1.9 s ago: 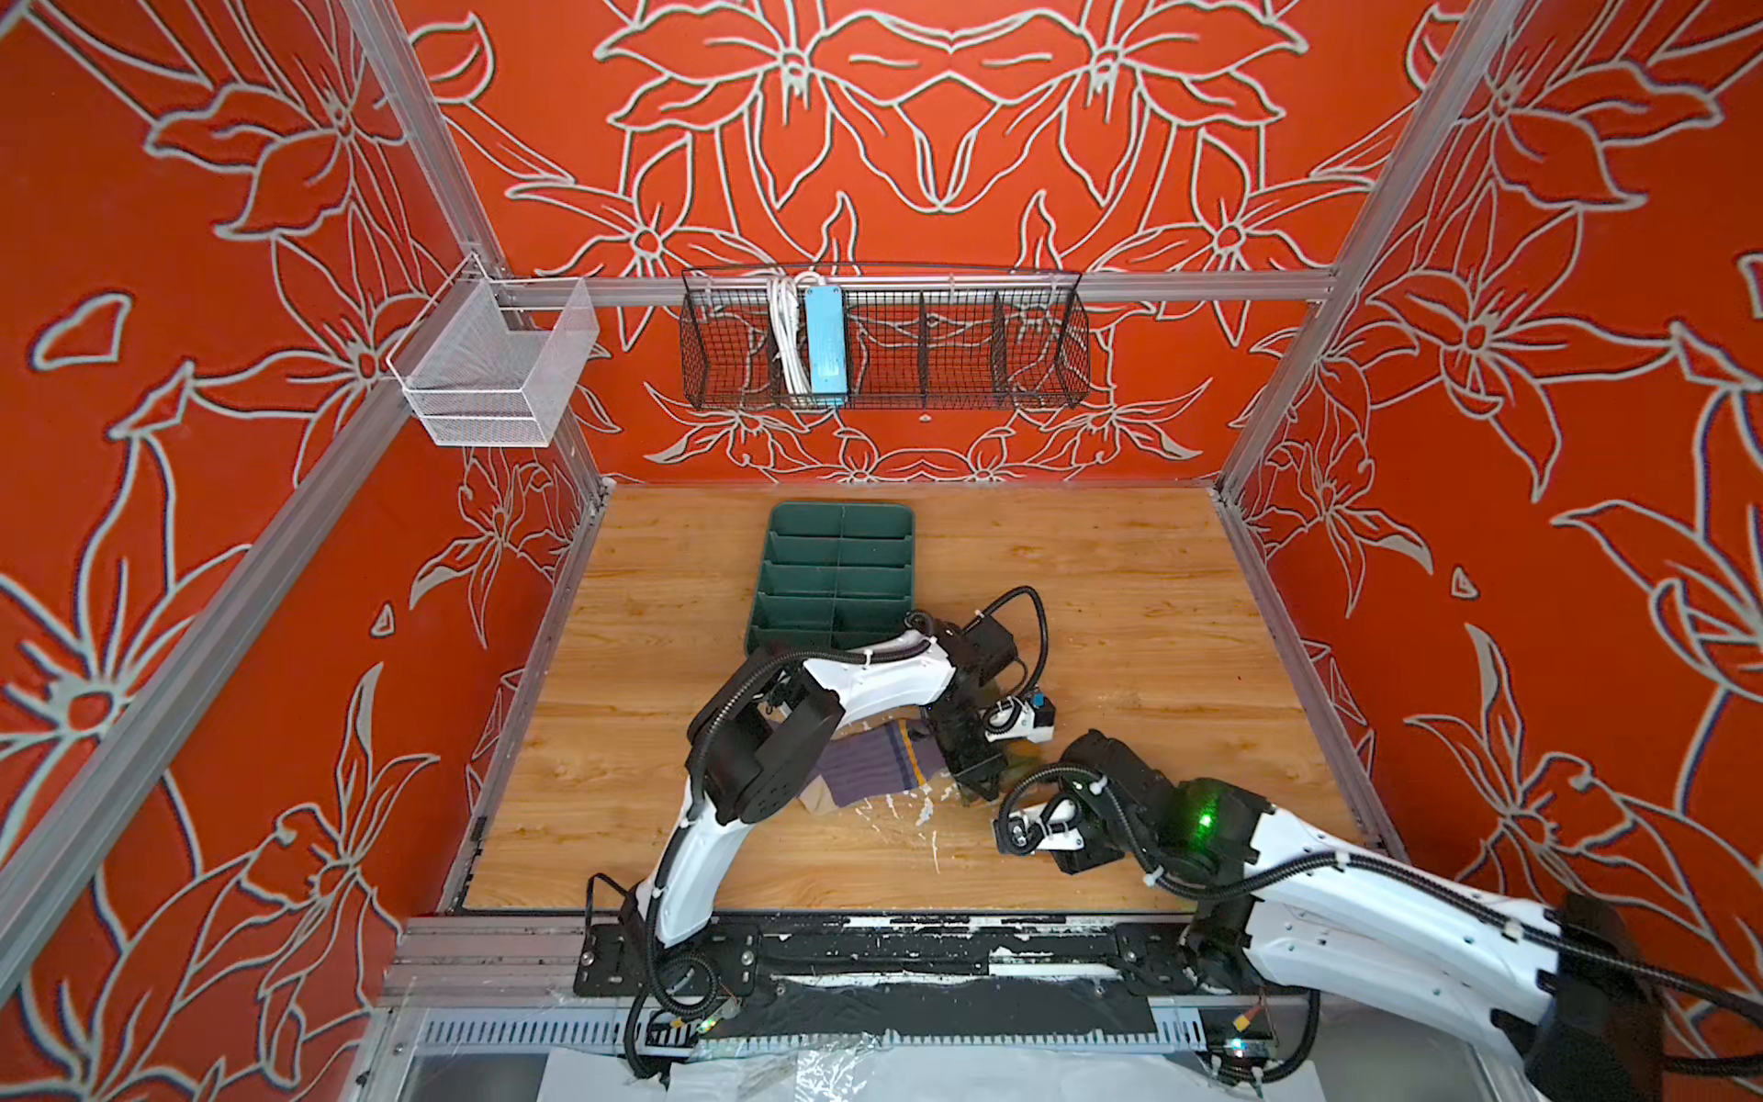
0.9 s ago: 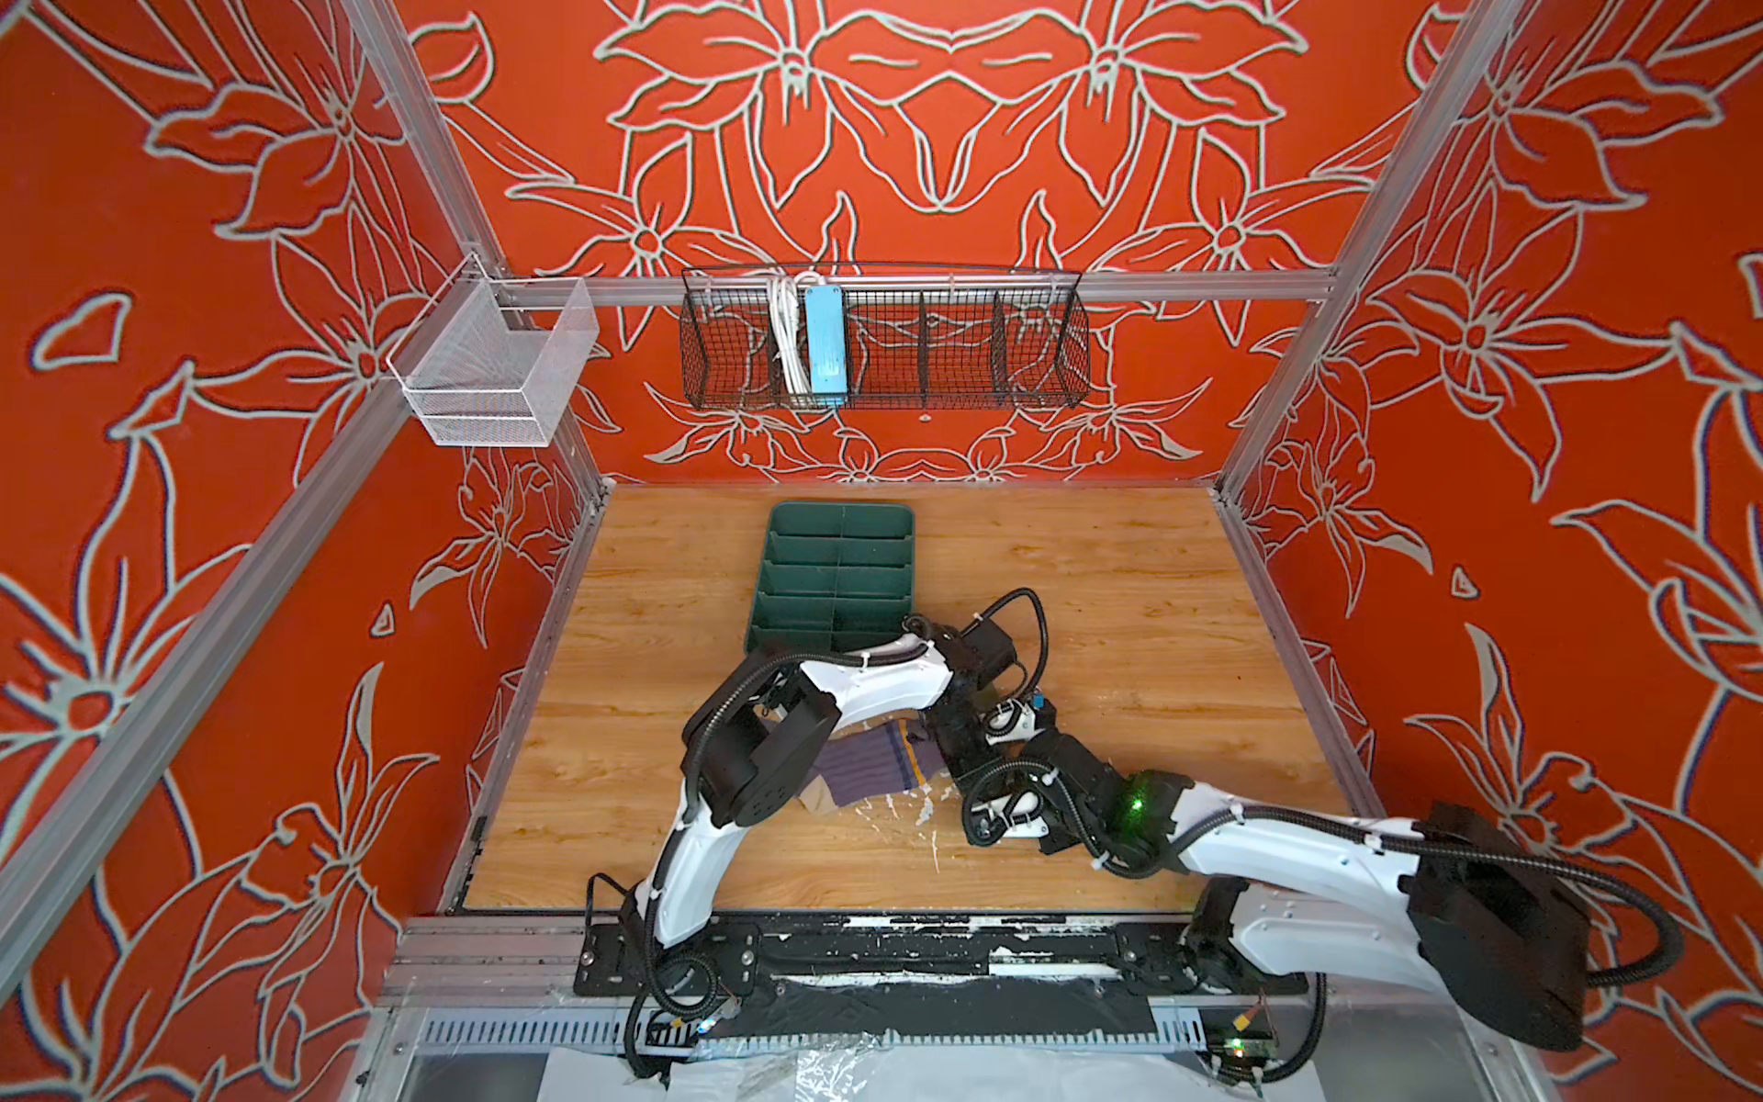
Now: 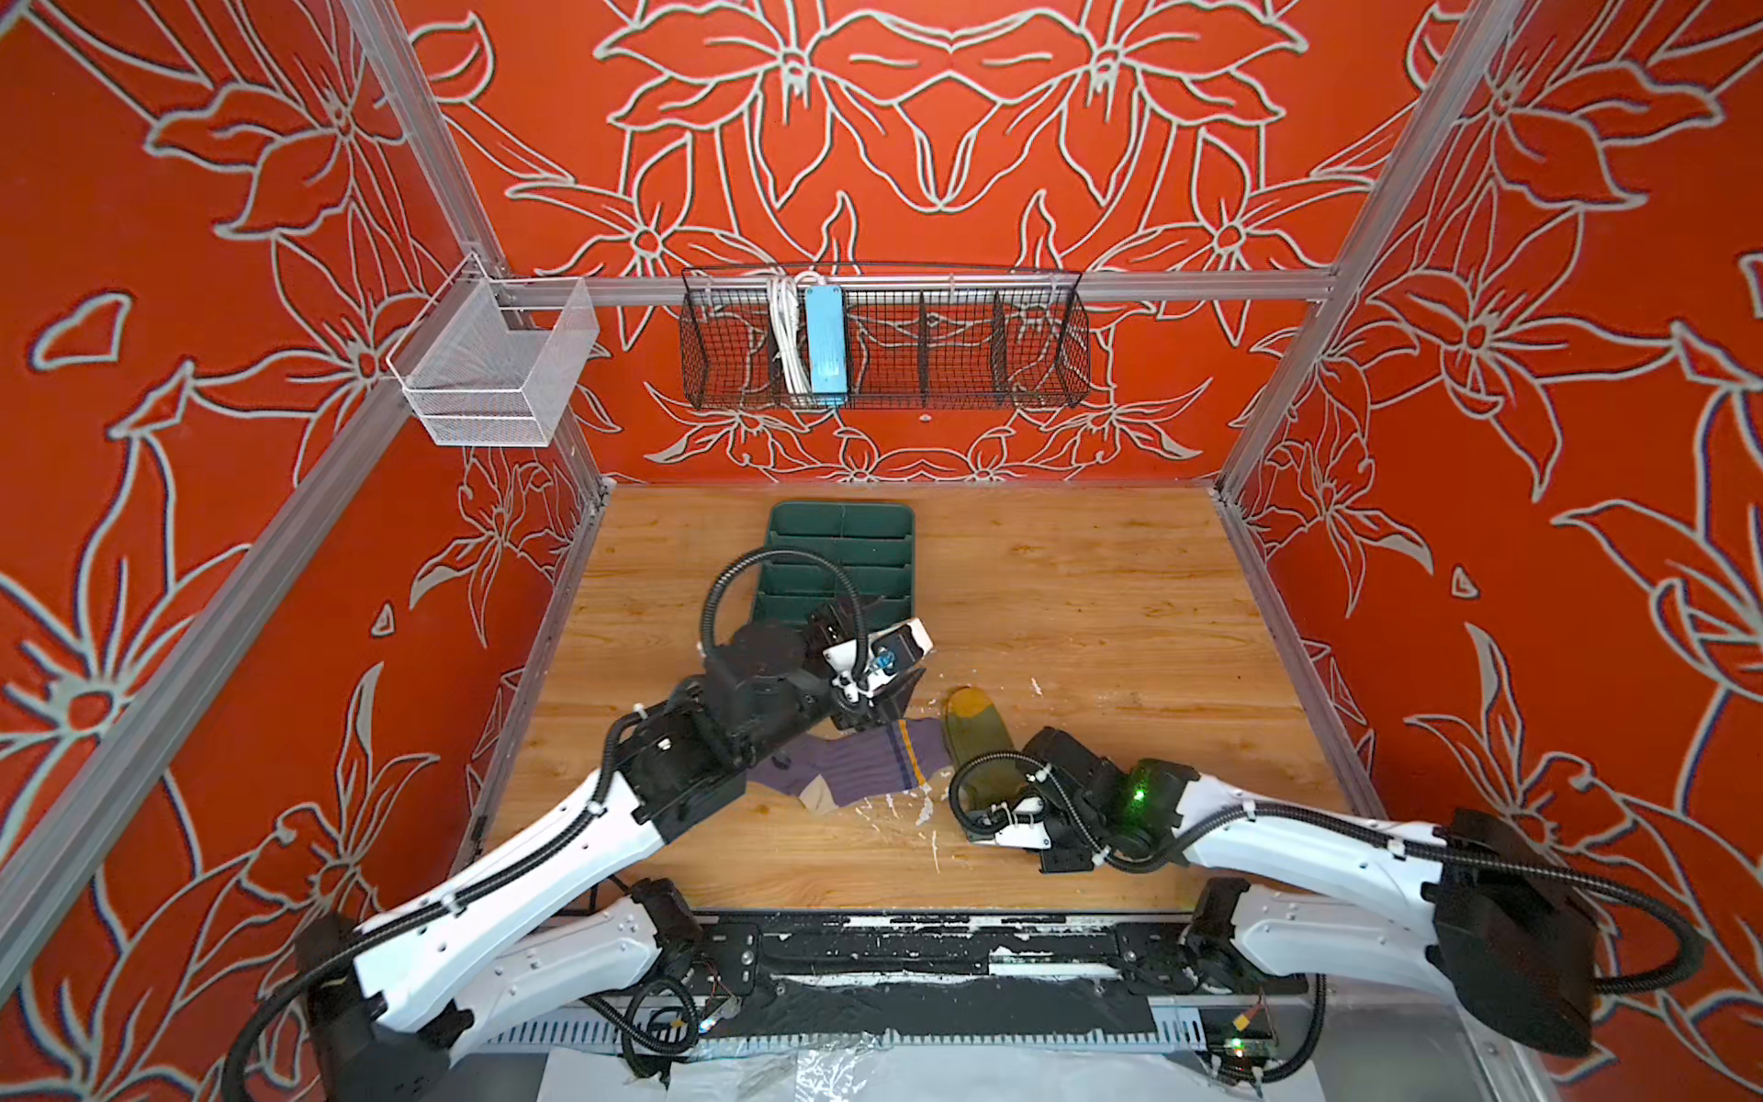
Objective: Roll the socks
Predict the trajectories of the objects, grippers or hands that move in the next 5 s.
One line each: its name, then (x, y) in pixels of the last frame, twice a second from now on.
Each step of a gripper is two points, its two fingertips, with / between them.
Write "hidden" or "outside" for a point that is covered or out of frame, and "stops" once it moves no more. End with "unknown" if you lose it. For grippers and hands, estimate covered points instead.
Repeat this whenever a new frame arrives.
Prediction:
left gripper: (862, 730)/(906, 705) (862, 765)/(906, 733) (860, 822)/(904, 789) (875, 863)/(915, 837) (903, 847)/(939, 841) (932, 825)/(967, 831) (940, 799)/(971, 805) (987, 811)/(1009, 820) (1014, 827)/(1031, 837) (970, 825)/(992, 823) (989, 810)/(1005, 801)
right gripper: (1003, 774)/(1019, 760) (1003, 774)/(1019, 760) (1001, 770)/(1017, 756) (989, 757)/(1006, 743) (984, 749)/(1002, 735) (981, 744)/(1000, 730) (981, 743)/(1000, 730) (998, 743)/(1016, 728) (1073, 720)/(1092, 696) (1139, 705)/(1162, 672) (1117, 763)/(1141, 736)

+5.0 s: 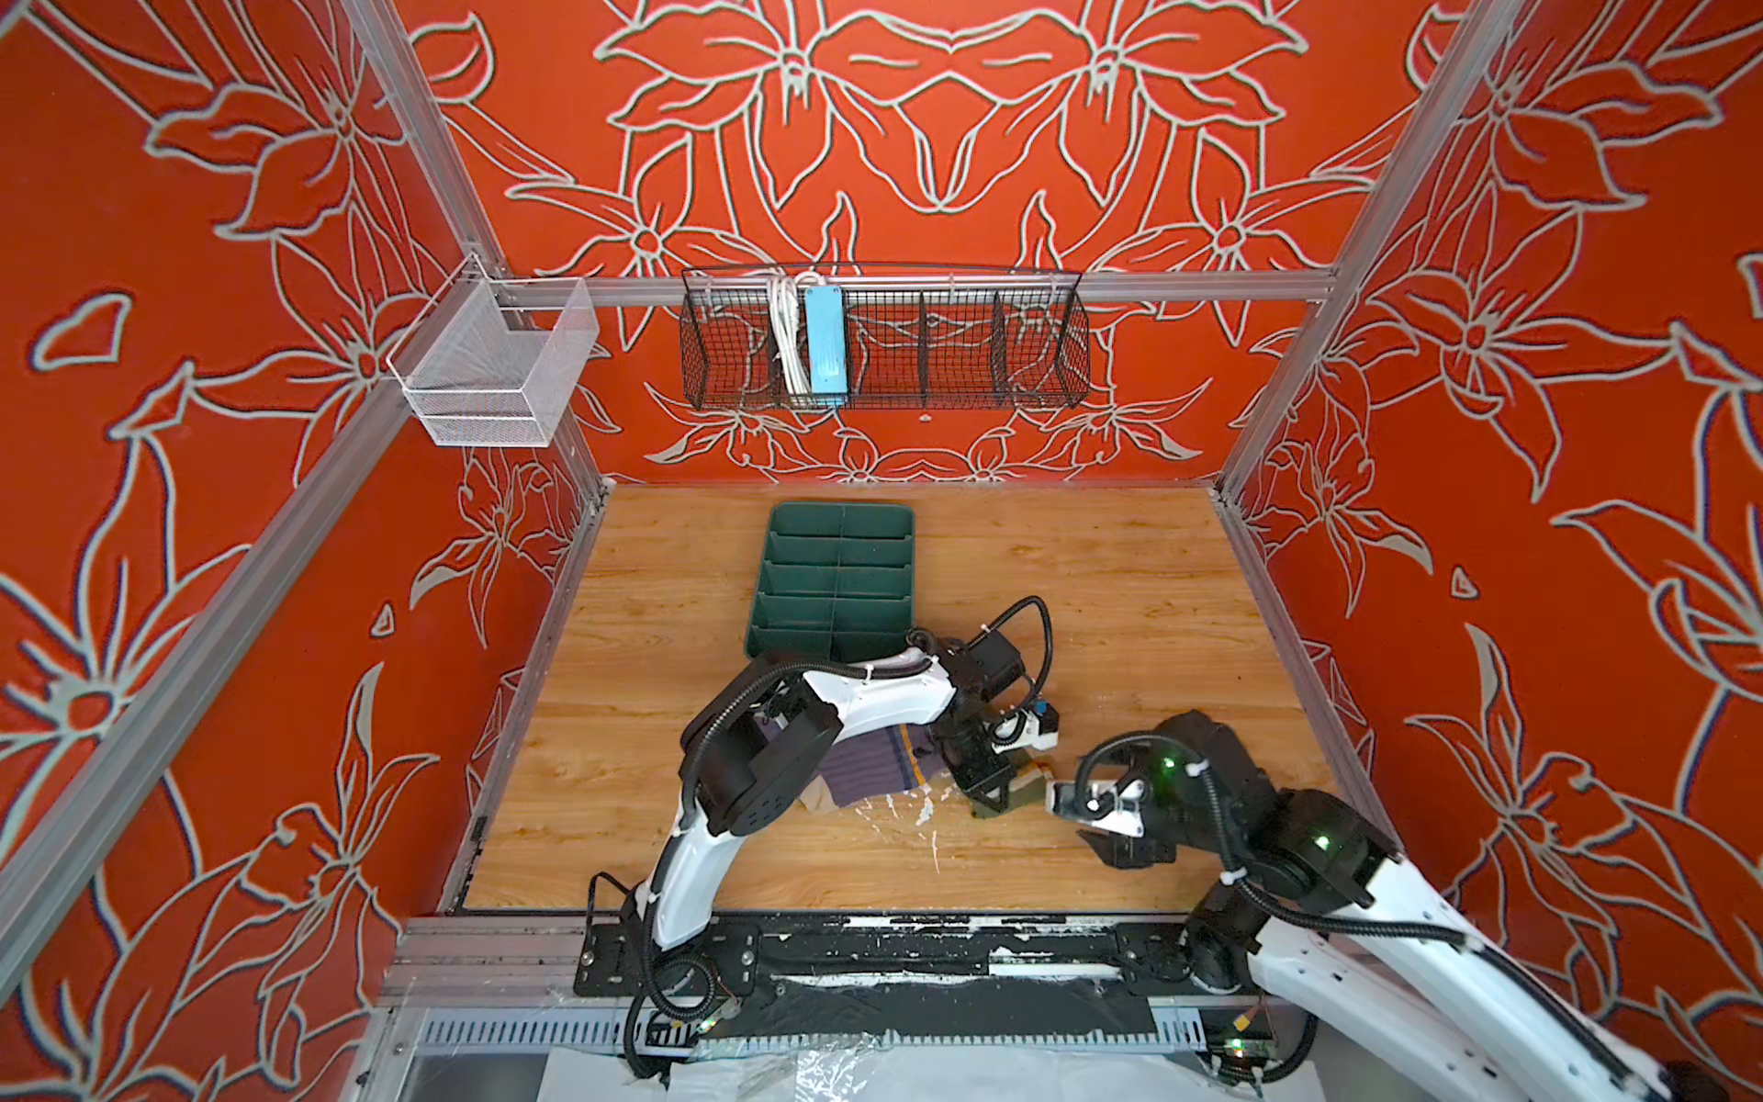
left gripper: (989, 810)/(1005, 802) (985, 806)/(1002, 798) (979, 801)/(996, 793) (961, 795)/(982, 785) (897, 784)/(934, 761) (882, 786)/(922, 765) (910, 797)/(942, 795) (934, 807)/(959, 820) (942, 797)/(972, 805) (947, 799)/(978, 807) (1030, 817)/(1047, 836)
right gripper: (1124, 763)/(1149, 736) (1025, 755)/(1044, 741) (1008, 756)/(1027, 742) (1000, 759)/(1019, 745) (979, 749)/(999, 733) (967, 743)/(986, 726) (961, 740)/(980, 724) (956, 738)/(975, 721) (953, 731)/(973, 714) (966, 735)/(985, 719) (1021, 746)/(1040, 729)

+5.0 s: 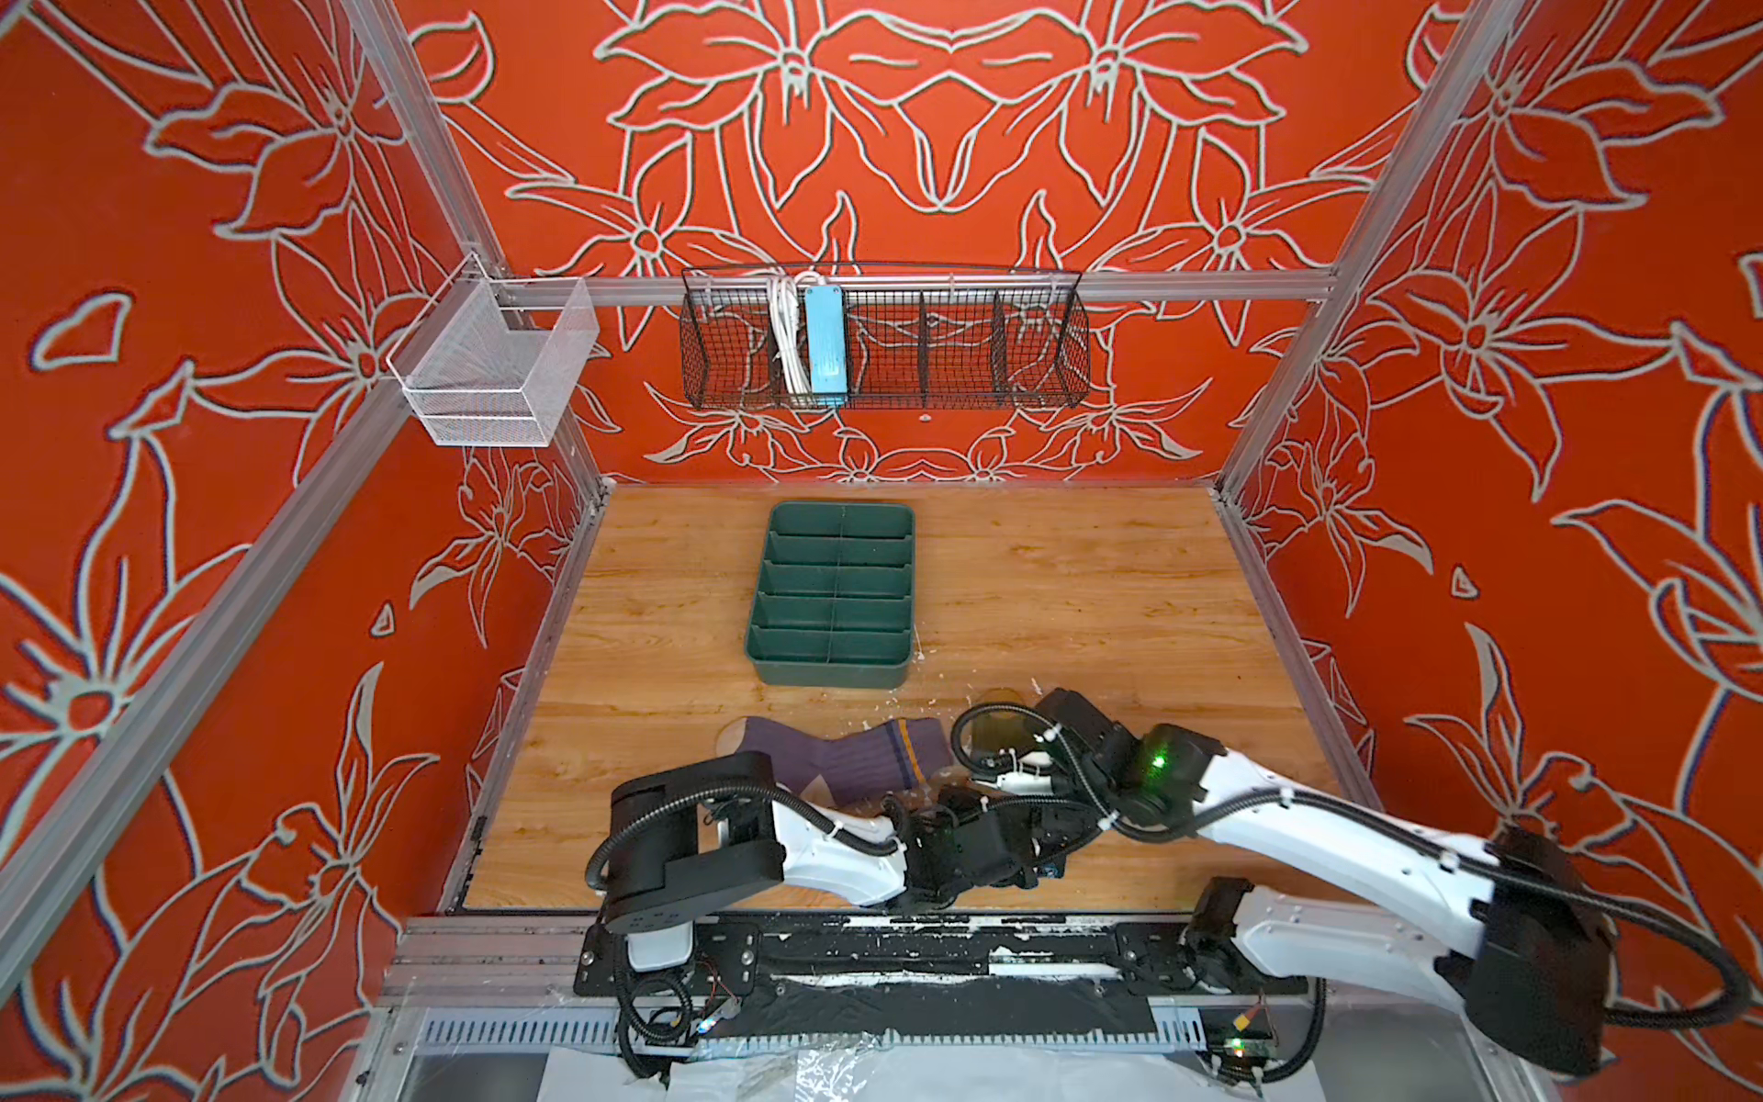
left gripper: (1036, 818)/(1052, 838) (1015, 804)/(1029, 819) (958, 799)/(982, 796) (966, 787)/(987, 780) (970, 782)/(989, 774) (964, 777)/(983, 769) (961, 774)/(981, 766) (931, 744)/(961, 723) (904, 728)/(942, 700) (894, 771)/(926, 757) (916, 792)/(941, 799)
right gripper: (1025, 747)/(1044, 730) (1108, 751)/(1129, 722) (1153, 730)/(1173, 679) (1095, 756)/(1116, 727) (1014, 771)/(1033, 755) (995, 763)/(1014, 747) (989, 755)/(1008, 738) (987, 753)/(1007, 737) (983, 746)/(1002, 730) (968, 717)/(987, 700) (961, 700)/(981, 683)

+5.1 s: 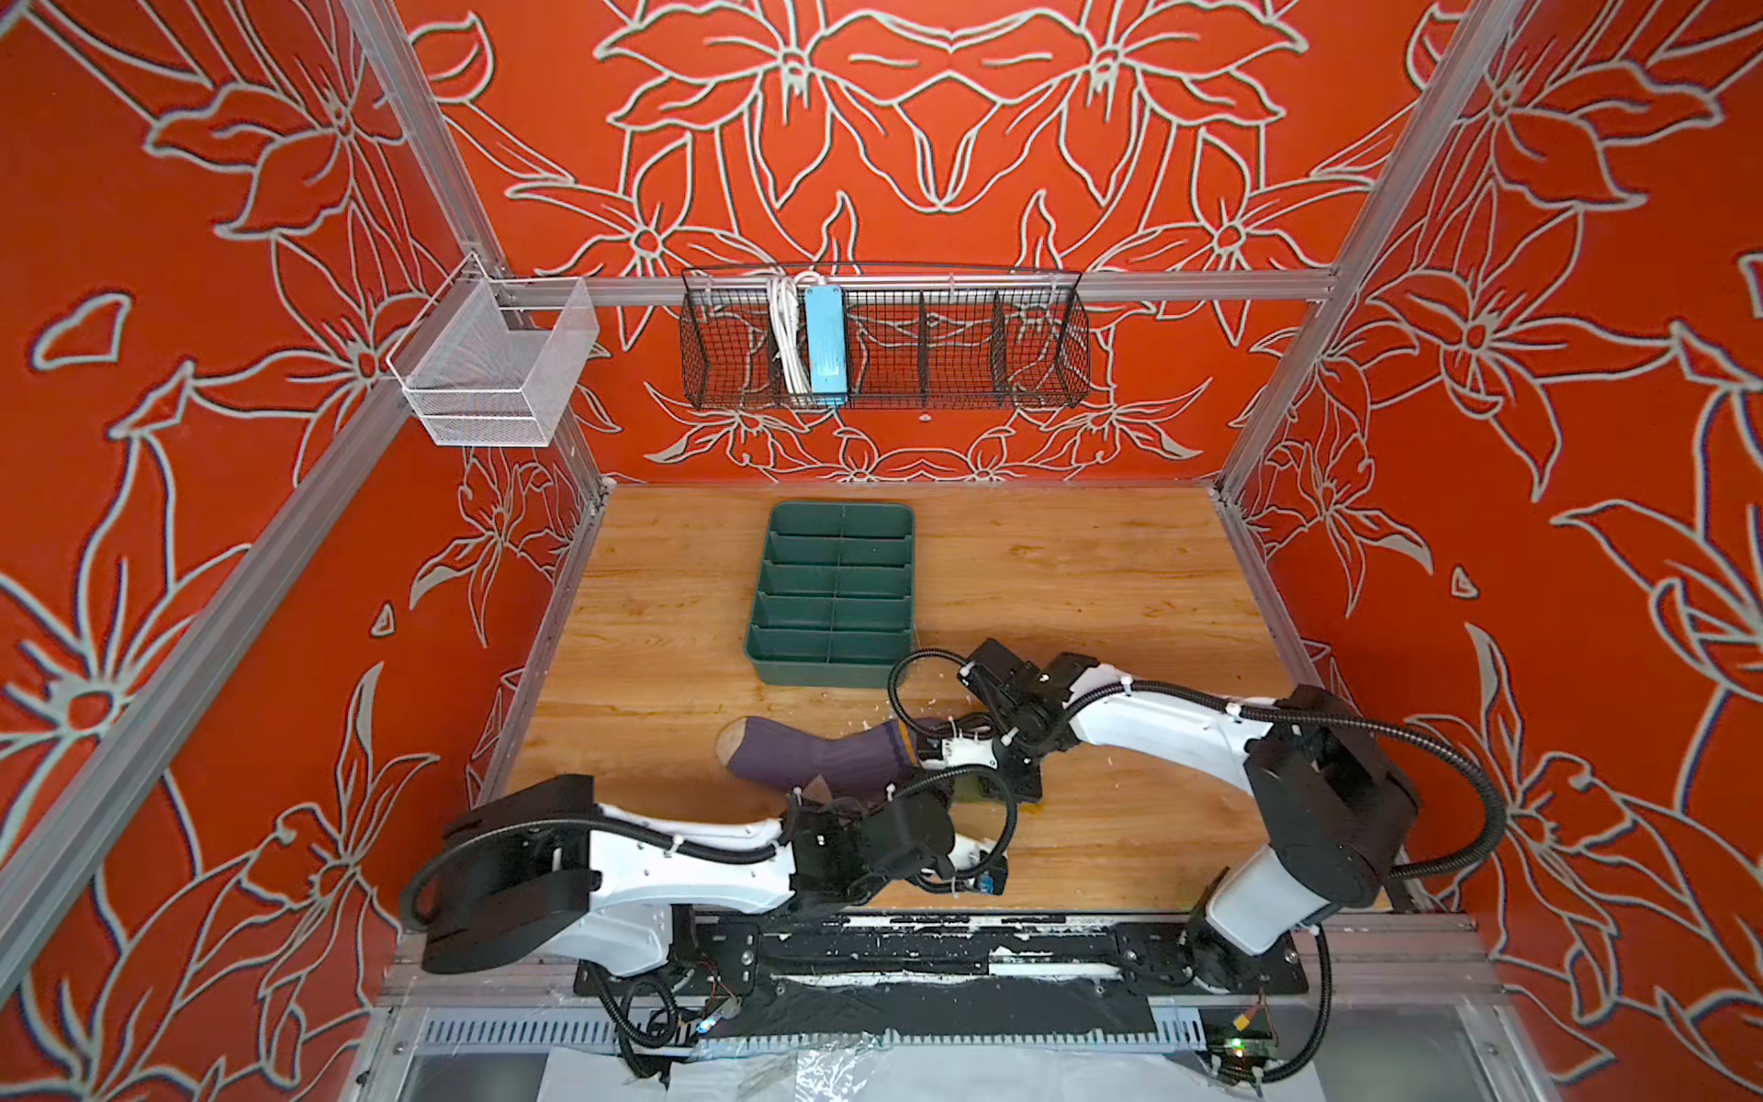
olive green sock: (989, 760) hidden hidden (1003, 744) (1005, 742) (1029, 755) (1019, 758) hidden hidden hidden hidden
left gripper: (928, 793)/(950, 807) (963, 792)/(986, 806) (996, 791)/(1020, 805) (1022, 782)/(1041, 798) (1019, 772)/(1036, 790) (981, 780)/(1003, 774) (988, 780)/(1005, 771) (985, 780)/(1002, 771) (971, 775)/(991, 762) (906, 754)/(947, 717) (868, 760)/(920, 712)
right gripper: (961, 697)/(981, 680) (969, 697)/(988, 680) (977, 697)/(996, 680) (1018, 696)/(1037, 679) (1114, 678)/(1135, 656) (1158, 691)/(1165, 636) (1087, 746)/(1110, 727) (1027, 758)/(1047, 741) (1019, 757)/(1038, 741) stops

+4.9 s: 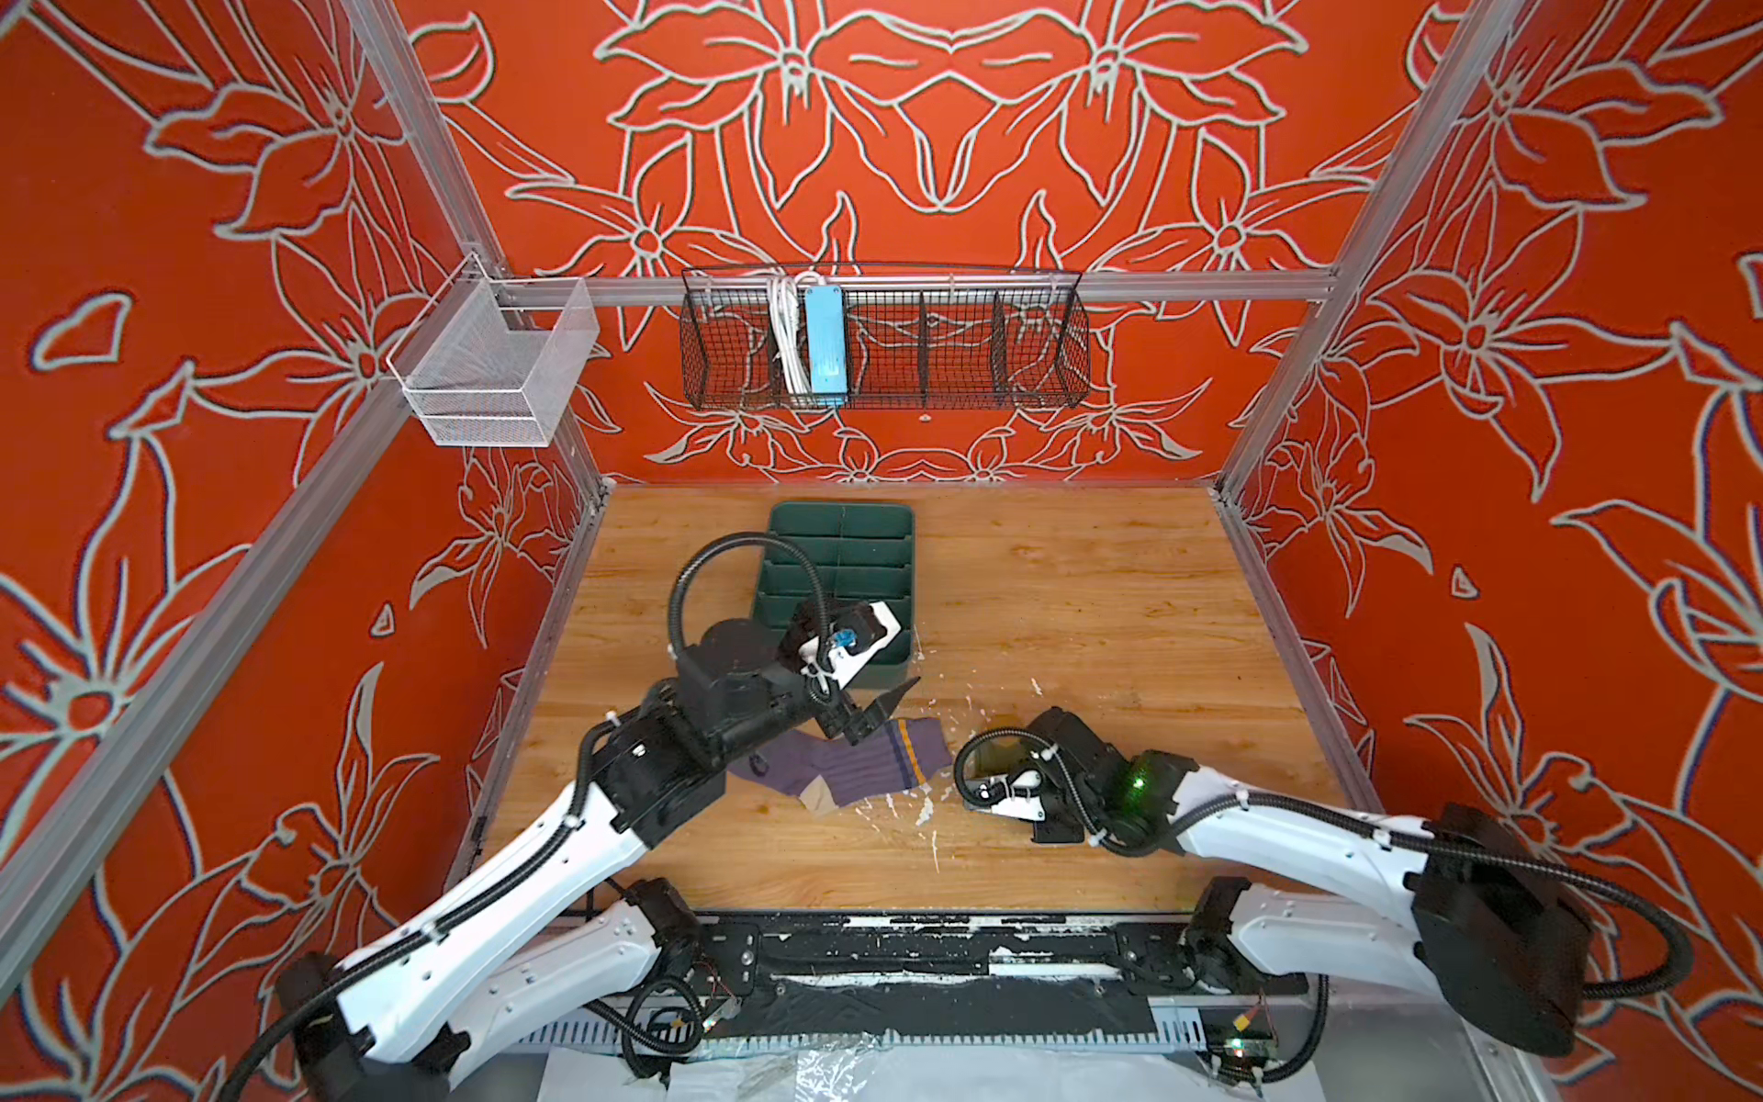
olive green sock: hidden (1000, 758) (1000, 758) hidden hidden hidden hidden hidden hidden hidden (1039, 796)
left gripper: (859, 738)/(915, 683) (892, 819)/(933, 789) (916, 871)/(943, 838) (935, 834)/(958, 842) (940, 813)/(966, 826) (941, 796)/(972, 806) (949, 785)/(982, 793) (972, 787)/(1003, 797) (1005, 791)/(1030, 807) (1044, 802)/(1055, 821) (1000, 821)/(1022, 813)
right gripper: (1014, 755)/(1033, 738) (998, 746)/(1017, 729) (998, 738)/(1017, 722) (1004, 734)/(1024, 717) (1005, 723)/(1025, 706) (1005, 710)/(1025, 694) (1007, 703)/(1026, 686) (1019, 706)/(1039, 689) (1047, 714)/(1066, 697) (1105, 730)/(1124, 697) (1132, 725)/(1138, 678)

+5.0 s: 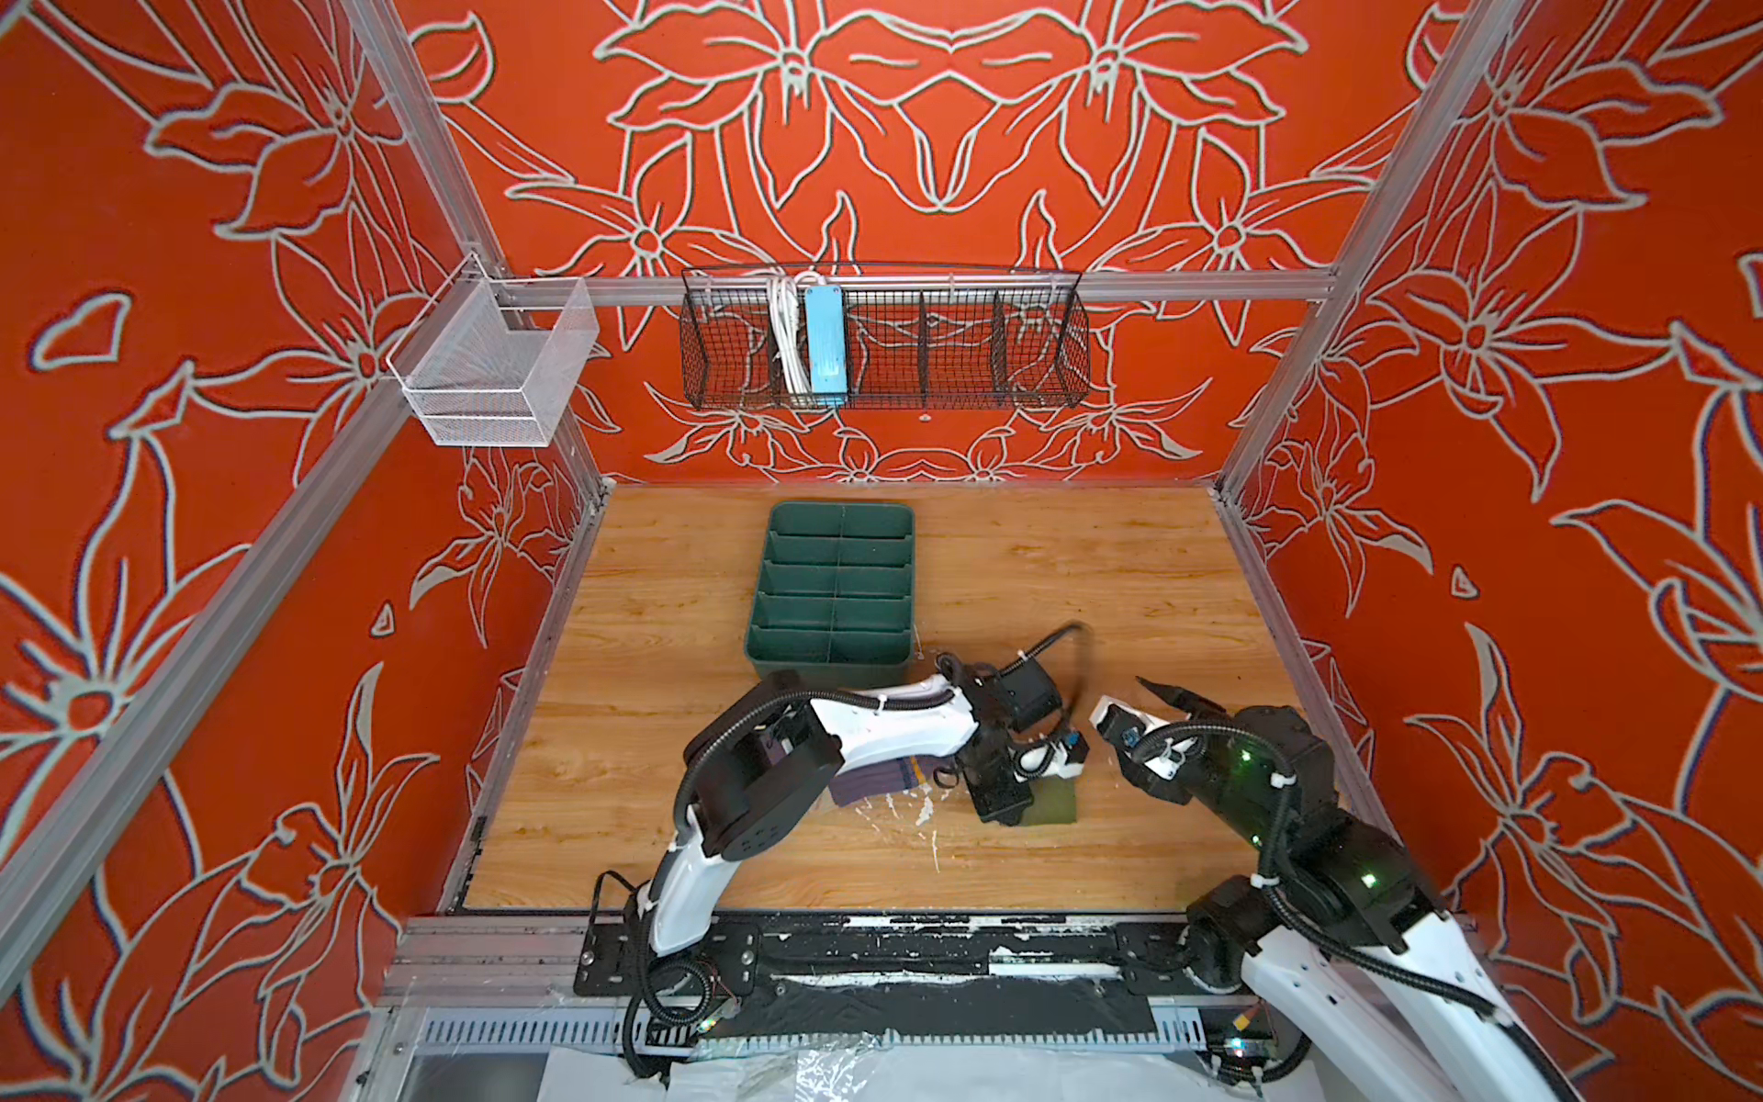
olive green sock: (1039, 796) (1039, 796) hidden hidden hidden hidden hidden (995, 796) hidden hidden (972, 807)
left gripper: (1000, 821)/(1022, 813) (1000, 818)/(1019, 807) (995, 813)/(1014, 803) (990, 808)/(1009, 800) (982, 803)/(1002, 795) (950, 764)/(991, 736) (917, 828)/(960, 786) (898, 883)/(936, 845) (924, 808)/(960, 814) (935, 793)/(967, 803) (906, 802)/(937, 821)
right gripper: (1132, 725)/(1138, 678) (1129, 763)/(1127, 722) (1083, 761)/(1090, 731) (1037, 758)/(1054, 739) (1021, 760)/(1040, 743) (1026, 763)/(1045, 746) (1001, 748)/(1021, 731) (974, 730)/(993, 713) (972, 715)/(992, 698) (986, 711)/(1005, 695) (997, 725)/(1017, 708)

